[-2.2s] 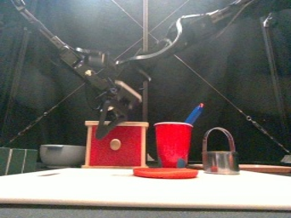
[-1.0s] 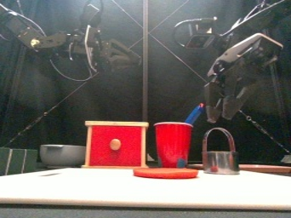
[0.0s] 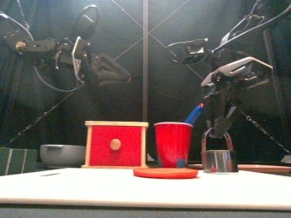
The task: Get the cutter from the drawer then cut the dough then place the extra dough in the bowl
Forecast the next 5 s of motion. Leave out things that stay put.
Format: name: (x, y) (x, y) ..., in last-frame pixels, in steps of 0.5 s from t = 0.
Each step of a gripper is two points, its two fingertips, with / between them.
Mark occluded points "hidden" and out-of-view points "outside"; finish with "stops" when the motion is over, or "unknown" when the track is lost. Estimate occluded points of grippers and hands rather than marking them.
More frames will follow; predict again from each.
metal round cutter with handle: (219, 154) (181, 127) (175, 133) (170, 139) (165, 144) (165, 146) (165, 147) stops
left gripper: (130, 77)/(129, 81) (127, 82)/(125, 86) (125, 85)/(123, 89) (124, 87)/(122, 91) (122, 90)/(120, 94) (122, 92)/(120, 96) (122, 94)/(120, 98) (122, 95)/(120, 99) (122, 91)/(121, 95) (131, 89)/(129, 94) (139, 86)/(137, 93)
right gripper: (218, 137)/(212, 136) (182, 110)/(176, 108) (176, 115)/(171, 113) (170, 120)/(166, 118) (166, 124)/(162, 122) (166, 125)/(161, 122) (166, 126)/(161, 123) (164, 126)/(157, 123) (155, 114)/(149, 112) (165, 116)/(161, 115) (175, 117)/(173, 118)

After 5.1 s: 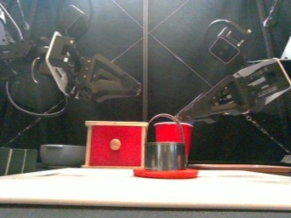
metal round cutter with handle: (165, 148) (165, 148) (165, 148) (165, 149) (164, 149) (163, 149) (161, 151) (162, 152) (161, 152) stops
left gripper: (140, 86)/(139, 93) (154, 105)/(148, 114) (160, 123)/(152, 131) (160, 129)/(152, 136) (158, 133)/(151, 138) (157, 138)/(151, 141) (156, 141)/(151, 144) (158, 144)/(152, 146) (161, 140)/(154, 143) (162, 133)/(155, 136) (167, 125)/(157, 129)
right gripper: (177, 118)/(176, 118) (174, 116)/(172, 117) (170, 130)/(167, 128) (169, 133)/(166, 131) (169, 132)/(166, 131) (166, 133)/(164, 131) (165, 138)/(163, 135) (167, 146)/(166, 143) (168, 149)/(166, 146) stops

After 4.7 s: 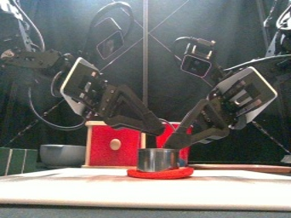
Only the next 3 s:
metal round cutter with handle: (158, 152) (160, 152) stops
left gripper: (163, 130)/(156, 133) (169, 116)/(159, 121) (169, 92)/(164, 101) (152, 114)/(148, 120) (135, 136)/(131, 138) (134, 152)/(131, 155) (139, 166)/(135, 168)
right gripper: (165, 148)/(164, 146) (168, 148)/(166, 145) (169, 147)/(166, 144) (165, 145)/(161, 142) (161, 142)/(156, 140) (161, 139)/(156, 137) (163, 137)/(158, 135)

